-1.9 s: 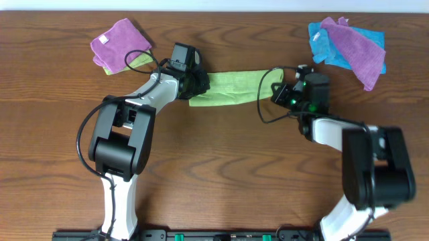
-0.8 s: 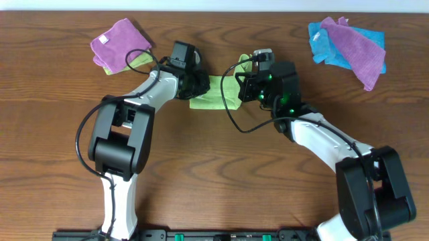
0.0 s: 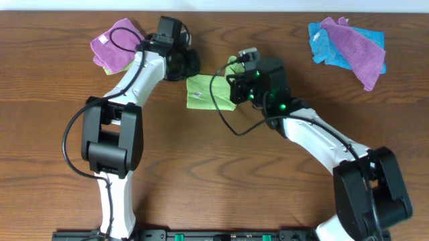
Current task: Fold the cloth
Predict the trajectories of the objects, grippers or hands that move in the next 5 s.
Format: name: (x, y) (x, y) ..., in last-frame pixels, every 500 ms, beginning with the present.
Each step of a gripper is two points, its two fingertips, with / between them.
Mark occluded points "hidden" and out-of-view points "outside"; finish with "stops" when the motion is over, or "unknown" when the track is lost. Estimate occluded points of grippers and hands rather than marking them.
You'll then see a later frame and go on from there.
light green cloth: (214, 89) (208, 89) (202, 89) stops
robot's left gripper: (198, 70)/(199, 70) (186, 63)/(186, 63) (164, 63)/(165, 63) (163, 65)/(164, 65) (162, 66)/(163, 66) (156, 65)/(157, 65) (145, 62)/(146, 61) (145, 61)/(146, 61) (145, 60)/(145, 60) (144, 60)/(147, 59) (146, 61)/(151, 58)
robot's right gripper: (227, 78)/(227, 78) (209, 78)/(209, 78) (197, 81)/(197, 81) (191, 82)/(191, 82) (188, 81)/(188, 81) (178, 95)/(183, 91) (169, 105)/(180, 95) (169, 111)/(180, 102) (168, 115)/(180, 105) (165, 113)/(177, 101) (185, 96)/(185, 96)

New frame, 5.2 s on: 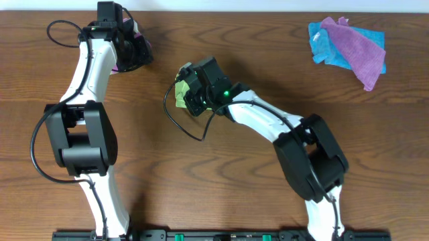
light green cloth: (200, 89) (200, 89) (200, 89) (200, 89) (200, 89) (200, 89) (200, 89) (200, 89) (202, 88) (209, 82) (195, 58)
robot's left gripper: (146, 61)/(152, 58) (146, 61)/(152, 58) (146, 61)/(152, 58) (146, 55)/(152, 52) (138, 47)/(157, 38) (151, 59)/(176, 46) (154, 72)/(179, 56) (164, 94)/(184, 77) (178, 105)/(195, 87) (198, 97)/(202, 94) (192, 52)/(193, 51)
robot's right gripper: (185, 99)/(185, 99) (186, 103)/(186, 103) (187, 106)/(187, 106) (185, 96)/(194, 89) (251, 88)/(283, 76) (291, 133)/(327, 125) (292, 151)/(327, 147) stops

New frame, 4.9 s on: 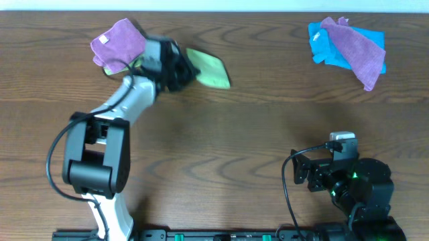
light green cloth: (205, 68) (153, 15) (142, 11) (137, 20) (131, 29) (127, 33) (125, 36) stops
robot's left gripper: (198, 71)/(198, 70) (146, 7)/(146, 7) (135, 3)/(135, 3) (132, 16)/(133, 16) (122, 33)/(122, 33) (115, 43)/(117, 42) (110, 49)/(114, 47) (95, 58)/(111, 50) (83, 59)/(110, 46) (103, 62)/(132, 52) (118, 71)/(148, 63)

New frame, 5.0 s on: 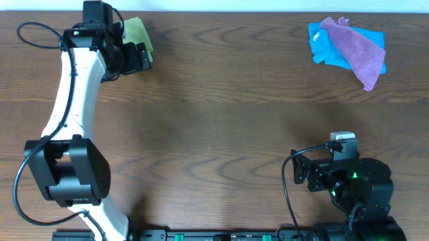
robot's left gripper: (118, 71)/(148, 63) (125, 86)/(156, 79) (120, 132)/(152, 129) (119, 152)/(152, 154) (115, 161)/(148, 165) (115, 167)/(147, 171) (107, 170)/(140, 169) stops
robot's right gripper: (292, 151)/(327, 147) (292, 151)/(327, 147) (292, 151)/(327, 147) (292, 151)/(327, 147) (292, 151)/(327, 147) (292, 151)/(327, 147) (292, 151)/(327, 147) (292, 151)/(327, 147) (296, 163)/(330, 160) stops

